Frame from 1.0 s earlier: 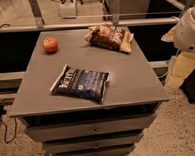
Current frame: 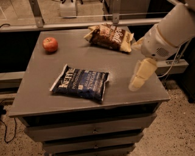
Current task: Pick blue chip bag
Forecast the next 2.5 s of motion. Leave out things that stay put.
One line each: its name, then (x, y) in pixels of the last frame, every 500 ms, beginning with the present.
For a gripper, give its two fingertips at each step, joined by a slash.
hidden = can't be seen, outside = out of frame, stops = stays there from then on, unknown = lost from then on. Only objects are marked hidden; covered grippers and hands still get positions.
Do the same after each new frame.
blue chip bag: (81, 83) (81, 83) (81, 83) (82, 79) (83, 76) (84, 73)
robot gripper: (132, 90)/(131, 47) (105, 92)/(108, 54) (87, 96)/(93, 62) (87, 88)/(92, 63) (87, 80)/(92, 65) (87, 74)/(91, 66)

